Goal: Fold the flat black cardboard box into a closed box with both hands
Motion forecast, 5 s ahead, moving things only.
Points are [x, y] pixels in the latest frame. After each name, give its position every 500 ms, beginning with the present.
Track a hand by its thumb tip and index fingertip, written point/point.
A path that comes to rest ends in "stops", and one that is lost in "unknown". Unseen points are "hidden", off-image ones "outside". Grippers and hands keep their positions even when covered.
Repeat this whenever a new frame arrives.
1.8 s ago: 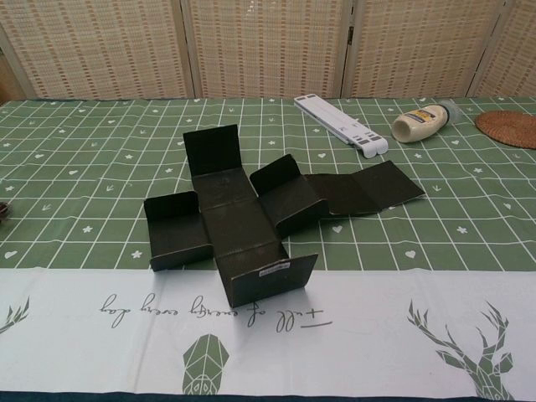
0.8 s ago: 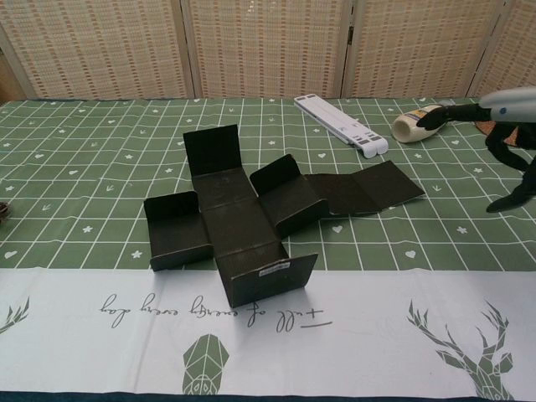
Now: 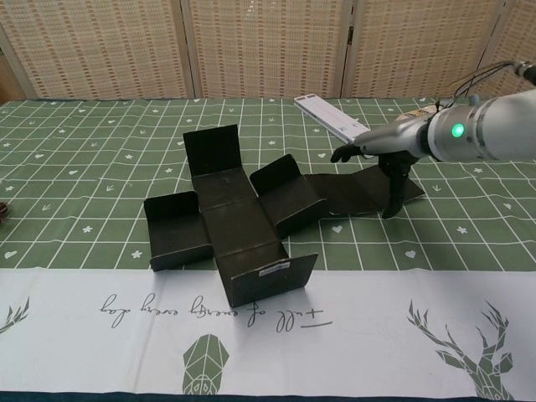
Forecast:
black cardboard box: [261, 213] [261, 213] [263, 212] [284, 209] [295, 207] [291, 206] [286, 203] [283, 202] [280, 201] [285, 204] [289, 211]
left robot hand: outside outside outside outside [61, 153]/[89, 101] [95, 181]/[127, 114] [127, 215]/[165, 137] [148, 221]/[184, 144] [174, 227]/[206, 150] [197, 228]/[228, 140] [224, 223]/[245, 133]
right robot hand: [384, 217]/[332, 160] [361, 218]/[311, 165] [351, 216]/[309, 169] [367, 217]/[334, 166] [375, 219]/[347, 164] [373, 214]/[342, 155] [368, 209]/[335, 144] [364, 207]/[331, 142] [361, 207]/[327, 141] [362, 209]/[327, 145] [363, 209]/[319, 149]

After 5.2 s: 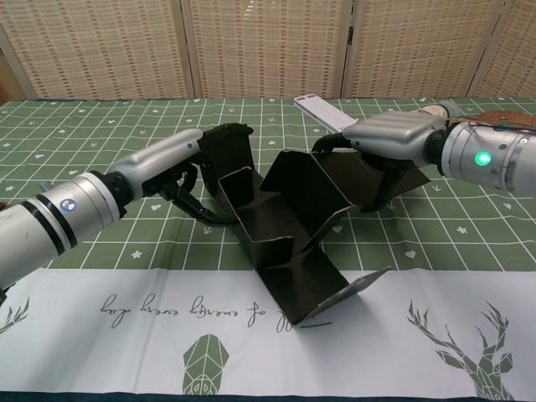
black cardboard box: [291, 214] [291, 229] [293, 238] [297, 244] [298, 247] [297, 245] [295, 242] [294, 238] [288, 228] [259, 200] [230, 155]
left robot hand: [236, 221]/[252, 131] [238, 229]/[247, 150] [240, 242]/[251, 168] [245, 249]/[262, 181] [246, 262]/[266, 196] [248, 268]/[262, 204] [251, 270]/[258, 208] [252, 265]/[257, 208] [247, 254]/[250, 201] [218, 217]/[223, 176] [188, 155]/[193, 138]
right robot hand: [363, 209]/[314, 151] [363, 216]/[301, 166] [361, 220]/[289, 176] [358, 221]/[281, 181] [355, 222]/[271, 186] [350, 218]/[264, 185] [345, 211]/[257, 180] [343, 210]/[251, 173] [342, 205]/[247, 150] [343, 164]/[272, 79] [402, 126]/[355, 19]

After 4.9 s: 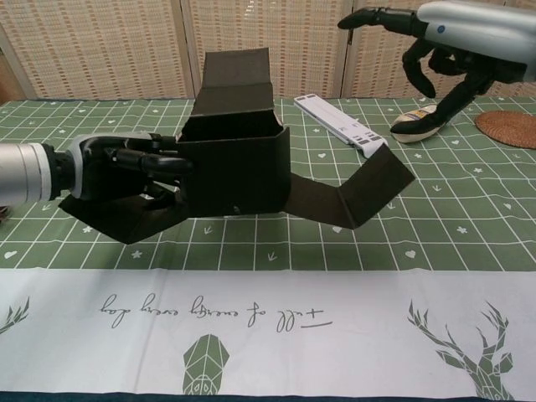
black cardboard box: [234, 164] [217, 119] [213, 95] [211, 107] [220, 149] [228, 174] [235, 197] [244, 217] [249, 224] [252, 226] [255, 229]
left robot hand: [192, 167]/[196, 146] [175, 110]/[185, 111] [168, 78]/[179, 93] [165, 96]/[176, 102] [179, 155]/[190, 129] [190, 189]/[202, 147] [202, 231]/[216, 171] [212, 262]/[229, 192] [217, 273]/[235, 201] [219, 273]/[238, 200] [222, 273]/[242, 200]
right robot hand: [392, 130]/[339, 25] [426, 116]/[401, 0] [393, 124]/[383, 1] [336, 126]/[344, 0] [322, 135]/[285, 2] [315, 163]/[257, 44] [305, 210]/[241, 115] [307, 246]/[239, 166] [311, 265]/[240, 199] [311, 270]/[242, 213] [308, 267]/[241, 212]

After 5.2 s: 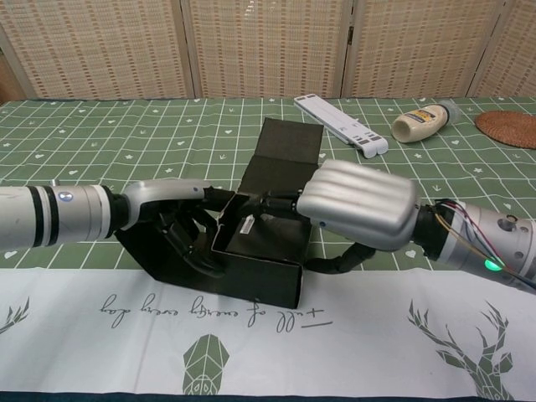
black cardboard box: [255, 230] [257, 231] [259, 232] [261, 233] [262, 233] [263, 233] [263, 235] [265, 234] [268, 232] [265, 228] [263, 224]
left robot hand: [224, 273]/[243, 200] [225, 274]/[244, 200] [229, 274]/[247, 201] [231, 274]/[249, 201] [232, 274]/[250, 202] [234, 273]/[251, 202] [234, 272]/[251, 203] [235, 269]/[252, 202] [238, 263]/[249, 196] [235, 258]/[248, 187] [229, 244]/[251, 169]
right robot hand: [306, 265]/[240, 211] [307, 270]/[246, 216] [308, 272]/[246, 219] [308, 273]/[250, 221] [307, 276]/[257, 232] [308, 279]/[266, 246] [311, 281]/[273, 250] [315, 278]/[278, 248] [321, 268]/[277, 232] [332, 240]/[264, 194] [379, 224]/[314, 174]

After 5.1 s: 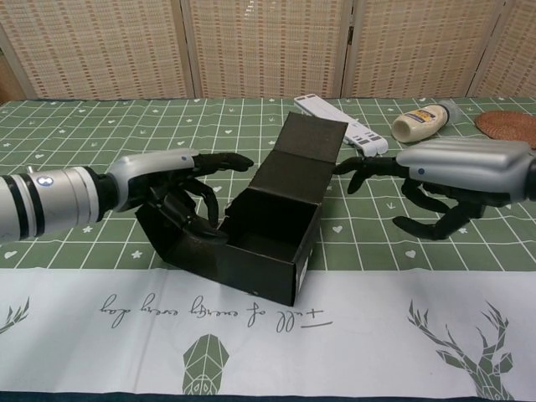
black cardboard box: [262, 223] [254, 222] [227, 221] [227, 219] [220, 220] [227, 193] [268, 140] [290, 111] [278, 126] [271, 141] [266, 145]
left robot hand: [227, 239]/[252, 164] [207, 208]/[228, 129] [190, 198]/[210, 120] [186, 195]/[207, 116] [172, 185]/[192, 106] [141, 151]/[153, 66] [121, 139]/[122, 45] [136, 136]/[132, 28] [184, 133]/[186, 9] [183, 139]/[196, 10] [142, 157]/[168, 33]
right robot hand: [394, 220]/[333, 171] [370, 225]/[318, 189] [323, 213]/[281, 165] [326, 254]/[295, 175] [285, 270]/[276, 183] [270, 237]/[280, 165] [303, 180]/[325, 134] [323, 150]/[352, 121] [307, 166]/[336, 132] [296, 181]/[324, 138] [298, 188]/[325, 143]

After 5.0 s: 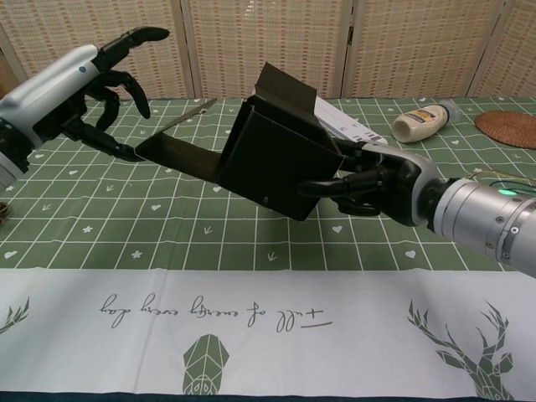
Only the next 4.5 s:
black cardboard box: [266, 145] [261, 147] [259, 152] [260, 165] [253, 173] [247, 193] [247, 208] [252, 213] stops
left robot hand: [142, 157]/[168, 33] [171, 144]/[188, 17] [183, 158]/[200, 35] [204, 159]/[226, 32] [207, 186]/[243, 101] [201, 220]/[247, 147] [201, 252]/[249, 182] [209, 267]/[252, 198] [215, 274]/[255, 208] [213, 272]/[252, 207]
right robot hand: [298, 188]/[325, 143] [294, 192]/[321, 145] [290, 199]/[315, 150] [284, 215]/[305, 155] [273, 225]/[291, 162] [269, 241]/[280, 175] [272, 254]/[280, 187] [277, 264]/[285, 194] [280, 272]/[287, 198] [280, 271]/[287, 198]

